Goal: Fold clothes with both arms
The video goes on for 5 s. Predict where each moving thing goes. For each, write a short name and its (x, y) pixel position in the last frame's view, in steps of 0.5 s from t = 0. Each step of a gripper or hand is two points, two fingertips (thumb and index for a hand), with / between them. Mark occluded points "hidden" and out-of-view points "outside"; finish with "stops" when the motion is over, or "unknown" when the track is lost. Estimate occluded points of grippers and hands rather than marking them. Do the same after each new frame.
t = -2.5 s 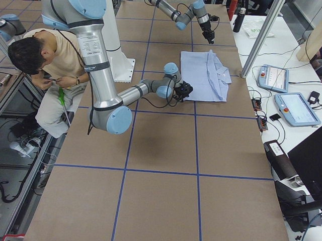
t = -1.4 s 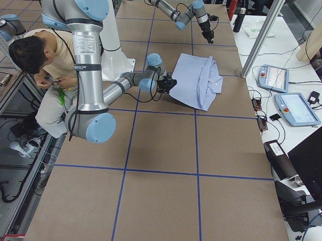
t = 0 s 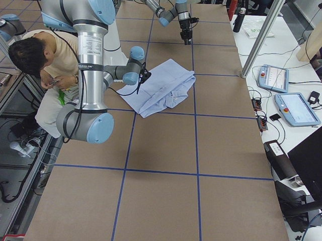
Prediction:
light blue shirt: (158, 88) (158, 88) (158, 88) (158, 88) (158, 88) (159, 87) (161, 85) (169, 82) (180, 78) (185, 76) (185, 76)
robot's left gripper: (187, 45)/(190, 45) (171, 53)/(174, 53) (168, 57)/(171, 58) (168, 59)/(170, 60) (168, 60)/(170, 61) (169, 61)/(169, 61) (171, 61)/(171, 61) (193, 60)/(193, 60) (212, 59)/(212, 59) (215, 58)/(217, 59) (209, 50)/(212, 50)
robot's right gripper: (138, 77)/(130, 84) (163, 71)/(155, 80) (165, 71)/(156, 80) (165, 72)/(157, 80) (165, 72)/(157, 80) (165, 71)/(157, 80) (166, 70)/(157, 79) (165, 71)/(157, 80) (165, 71)/(157, 80) (168, 68)/(160, 77) (164, 67)/(157, 76)

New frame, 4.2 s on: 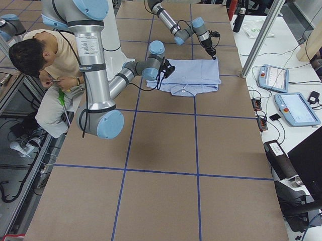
robot's left gripper: (215, 59)/(215, 59) (213, 55)/(215, 56) (207, 45)/(209, 46) (205, 43)/(207, 43) stops
robot's right gripper: (165, 71)/(157, 79) (169, 67)/(161, 76) (158, 69)/(154, 78) (156, 75)/(156, 81) (157, 78)/(160, 83) (159, 81)/(162, 86) (163, 87)/(167, 91) (162, 88)/(166, 93) (167, 82)/(169, 87) (171, 85)/(174, 90) (176, 90)/(180, 95)

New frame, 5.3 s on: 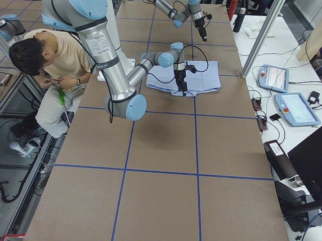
robot's left gripper: (204, 41)/(206, 42) (204, 41)/(206, 42) (204, 41)/(206, 41) (205, 40)/(206, 41) (205, 40)/(206, 40) (205, 40)/(206, 40) (205, 40)/(206, 40) (205, 40)/(206, 40) (205, 40)/(206, 40) (204, 39)/(206, 39) (193, 37)/(196, 35)
robot's right gripper: (180, 91)/(184, 96) (174, 81)/(173, 87) (168, 73)/(160, 80) (163, 76)/(154, 82) (159, 79)/(150, 84) (157, 80)/(148, 86) (156, 81)/(147, 87) (154, 83)/(148, 86) (153, 83)/(150, 84) (152, 81)/(151, 82) (152, 82)/(151, 82)

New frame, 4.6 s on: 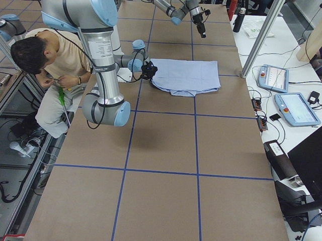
light blue shirt: (185, 76) (184, 77) (184, 77) (184, 77) (184, 77) (184, 77) (184, 77) (184, 77) (183, 76) (179, 75) (175, 74)
hand on the left: (53, 80)/(52, 83) (53, 80)/(52, 83) (53, 80)/(52, 83) (51, 81)/(49, 84) (49, 82)/(46, 85) (48, 82)/(45, 86) (49, 83)/(46, 86) stops
robot's left gripper: (203, 38)/(205, 38) (186, 37)/(189, 36) (166, 48)/(169, 46) (154, 54)/(158, 53) (151, 57)/(154, 56) (149, 60)/(152, 59) (149, 61)/(151, 61) (150, 61)/(151, 61) (150, 59)/(150, 59) (147, 52)/(147, 52) (145, 46)/(146, 46)
robot's right gripper: (152, 81)/(151, 82) (151, 82)/(151, 82) (151, 82)/(151, 82) (151, 82)/(151, 82) (151, 82)/(151, 82) (151, 82)/(151, 82) (151, 82)/(151, 82) (151, 82)/(151, 82) (151, 81)/(151, 82) (148, 78)/(147, 78) (145, 70)/(144, 71)

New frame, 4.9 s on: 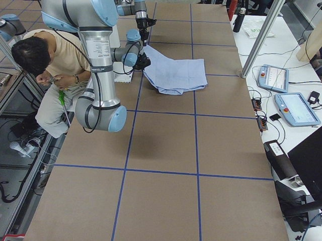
light blue shirt: (174, 73) (179, 75) (184, 76) (186, 76) (189, 76) (194, 76) (198, 76) (201, 76) stops
hand on the left: (50, 81)/(47, 84) (51, 81)/(48, 84) (51, 81)/(48, 85) (49, 84)/(46, 87) (47, 86)/(43, 89) (42, 88)/(39, 91) (38, 89)/(35, 93) (40, 91)/(38, 95) (52, 91)/(52, 95) (64, 91)/(66, 96) (62, 91)/(65, 96)
hand on the right: (54, 77)/(54, 83) (54, 77)/(54, 83) (54, 77)/(54, 82) (56, 79)/(56, 84) (57, 80)/(58, 86) (59, 83)/(60, 88) (60, 85)/(62, 90) (62, 86)/(63, 91) (63, 86)/(65, 91) (64, 86)/(66, 91) outside
robot's left gripper: (145, 47)/(145, 47) (157, 43)/(157, 43) (174, 44)/(174, 44) (186, 48)/(186, 48) (194, 52)/(195, 52) (199, 54)/(199, 53) (202, 53)/(203, 53) (206, 53)/(206, 53) (208, 50)/(212, 49) (206, 47)/(210, 46) (197, 38)/(199, 38)
robot's right gripper: (144, 71)/(143, 71) (159, 70)/(158, 70) (177, 71)/(177, 71) (190, 74)/(189, 75) (198, 77)/(198, 77) (204, 77)/(203, 77) (209, 75)/(209, 76) (215, 74)/(213, 75) (224, 70)/(214, 74) (219, 71)/(209, 77) (217, 80)/(208, 87)

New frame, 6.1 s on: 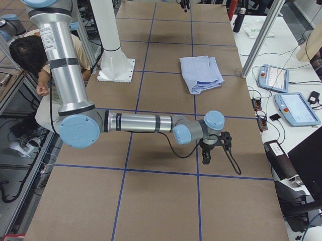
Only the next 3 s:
robot's left gripper: (189, 10)/(186, 13) (189, 1)/(187, 5) outside/(186, 1) outside stops
robot's right gripper: (203, 146)/(204, 160) (186, 164)/(188, 182) (181, 162)/(182, 180) (180, 155)/(182, 172) stops

